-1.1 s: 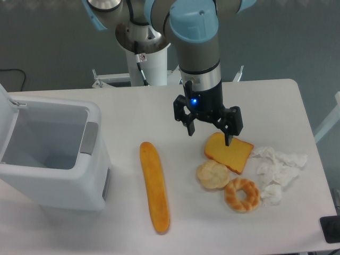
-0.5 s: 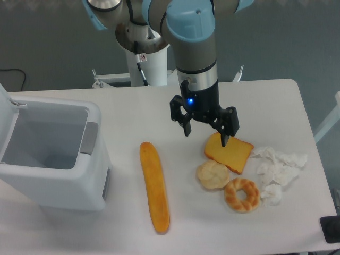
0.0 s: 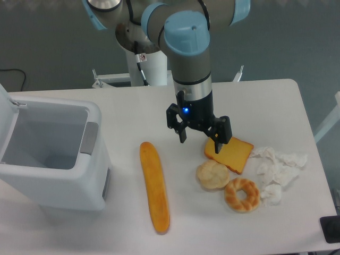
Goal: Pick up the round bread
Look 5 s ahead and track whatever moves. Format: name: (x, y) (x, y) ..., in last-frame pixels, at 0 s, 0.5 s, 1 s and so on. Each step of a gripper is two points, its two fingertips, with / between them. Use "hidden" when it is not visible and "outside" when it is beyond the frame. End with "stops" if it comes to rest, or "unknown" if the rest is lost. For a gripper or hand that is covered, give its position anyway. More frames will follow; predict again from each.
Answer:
gripper: (218, 151)/(186, 142) (210, 156)/(181, 145) (218, 160)/(191, 148) (222, 158)/(195, 147) (219, 155)/(191, 147) (218, 153)/(190, 154) (221, 155)/(195, 166) (220, 163)/(196, 174) (220, 164)/(196, 176) (220, 165)/(197, 176) (212, 169)/(205, 173)

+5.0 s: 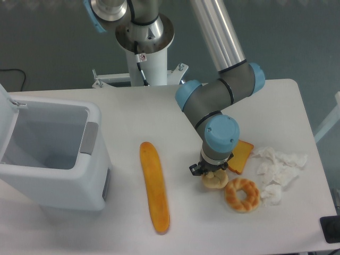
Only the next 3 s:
round pale bread: (215, 176) (218, 173) (219, 171) (214, 168) (203, 163) (192, 158) (186, 156)
gripper: (212, 169)/(205, 173) (210, 169)/(209, 170) (210, 165)/(209, 166) (206, 160)/(205, 160) (194, 148)/(193, 147) (184, 148)/(183, 147) (181, 141)/(180, 141)

